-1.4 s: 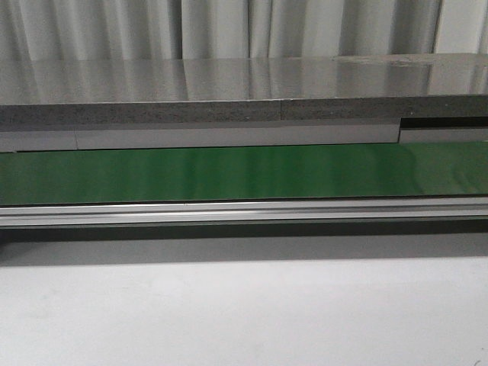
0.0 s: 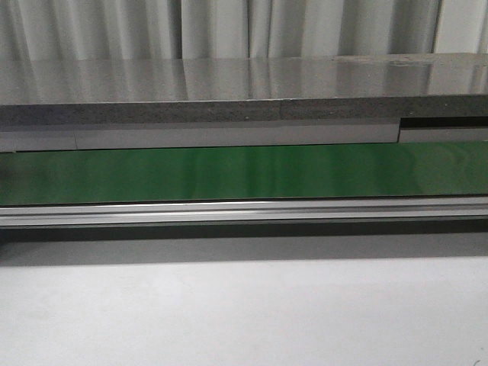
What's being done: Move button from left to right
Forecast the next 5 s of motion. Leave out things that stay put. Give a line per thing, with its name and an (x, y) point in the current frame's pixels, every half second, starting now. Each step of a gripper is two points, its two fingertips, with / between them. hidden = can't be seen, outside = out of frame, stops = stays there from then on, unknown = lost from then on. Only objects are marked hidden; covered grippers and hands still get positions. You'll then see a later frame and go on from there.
black push button with yellow cap: hidden hidden hidden (24, 165) (59, 165) (96, 164) (131, 163) (168, 163) (206, 162) (245, 161) (280, 160)

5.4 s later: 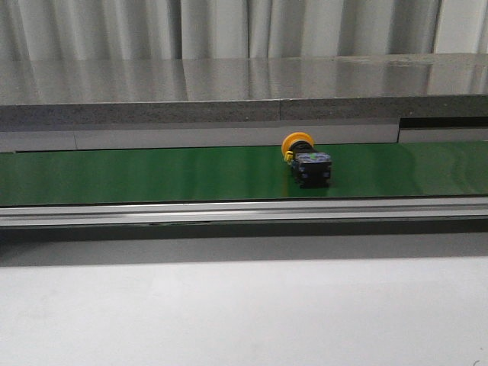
black push button with yellow cap: (307, 159) (344, 159) (382, 158) (419, 157) (450, 156) (459, 156) hidden hidden hidden hidden hidden
robot's right gripper: outside outside outside (472, 98)/outside (446, 166)/outside (465, 162)/outside outside outside outside outside outside

